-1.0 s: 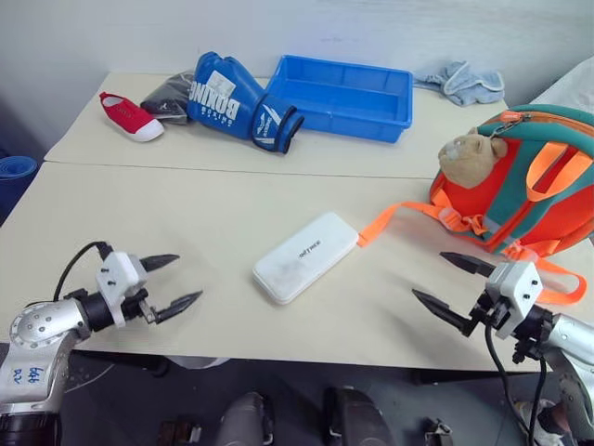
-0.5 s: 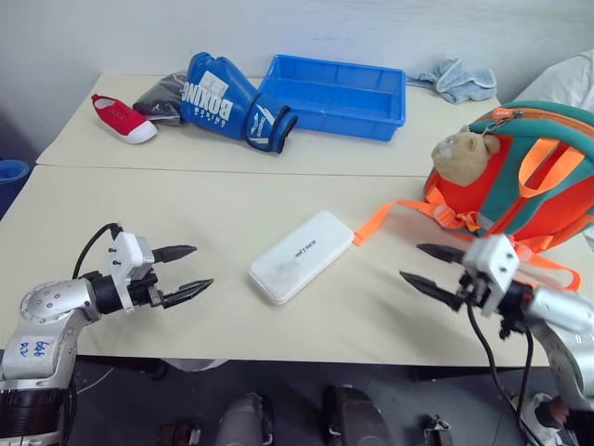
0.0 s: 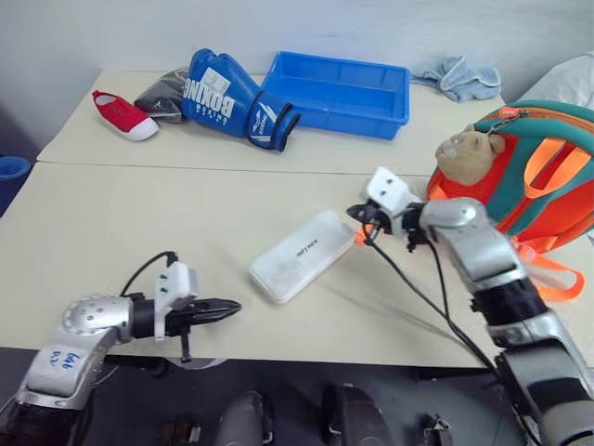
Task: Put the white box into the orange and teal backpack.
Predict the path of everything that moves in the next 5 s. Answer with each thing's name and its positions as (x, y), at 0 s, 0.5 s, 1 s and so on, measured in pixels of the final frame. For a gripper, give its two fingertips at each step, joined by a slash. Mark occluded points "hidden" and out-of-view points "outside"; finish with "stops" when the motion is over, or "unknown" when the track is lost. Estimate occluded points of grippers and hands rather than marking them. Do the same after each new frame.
white box: (303, 257) (303, 257) (301, 268) (302, 279) (313, 288) (317, 288) (312, 285) (318, 285) (317, 256) (322, 256) (307, 238)
tan plush keychain: (468, 158) (468, 158) (468, 158) (468, 158) (468, 158) (468, 158) (468, 158) (468, 158) (468, 158) (468, 158) (455, 156)
left gripper: (241, 308)/(240, 305) (254, 292)/(253, 288) (249, 282)/(247, 279) (236, 283)/(233, 280) (228, 297)/(223, 298) (265, 271)/(249, 279) (291, 277)/(277, 282) (297, 274)/(287, 279) (285, 255)/(278, 259) (289, 256)/(281, 261) (276, 242)/(269, 247)
right gripper: (346, 212)/(348, 209) (339, 218)/(341, 216) (350, 245)/(351, 242) (367, 281)/(368, 278) (397, 308)/(398, 306) (377, 292)/(378, 289) (369, 283)/(370, 281) (378, 300)/(379, 296) (525, 300)/(581, 295) (484, 232)/(539, 220) (454, 206)/(485, 199)

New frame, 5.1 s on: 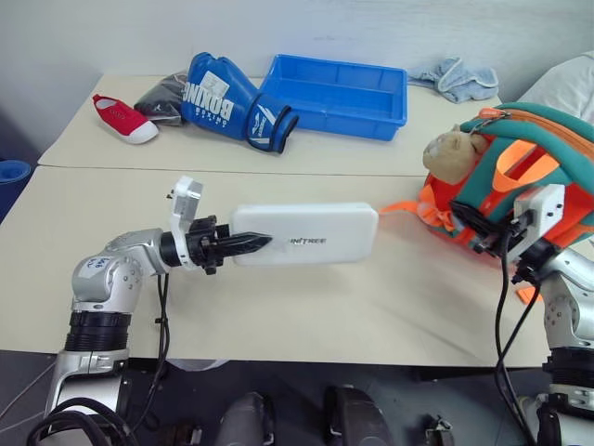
white box: (303, 234) (251, 198) (262, 192) (304, 203) (368, 211) hidden hidden hidden hidden hidden hidden
orange and teal backpack: (518, 180) (447, 211) (416, 225) (428, 221) (434, 221) (427, 221) (429, 216) (424, 215) (412, 219) (416, 225) (418, 228)
tan plush keychain: (452, 156) (358, 194) (321, 225) (336, 232) (339, 236) (336, 235) (342, 220) (336, 206) (284, 189) (295, 240) (292, 245)
left gripper: (273, 238)/(265, 243) (225, 204)/(218, 212) (237, 199)/(232, 200) (280, 209)/(276, 198) (346, 215)/(344, 196) (340, 227)/(341, 201) (304, 253)/(309, 210) (337, 230)/(332, 189) (282, 200)/(276, 185) (275, 258)/(270, 236) (242, 279)/(236, 245)
right gripper: (449, 203)/(473, 198) (367, 258)/(382, 255) (354, 288)/(366, 284) (373, 273)/(384, 270) (378, 270)/(388, 268) (375, 269)/(385, 267) (376, 262)/(387, 260) (372, 264)/(382, 263) (374, 267)/(384, 266) (384, 281)/(407, 267) (394, 299)/(436, 266)

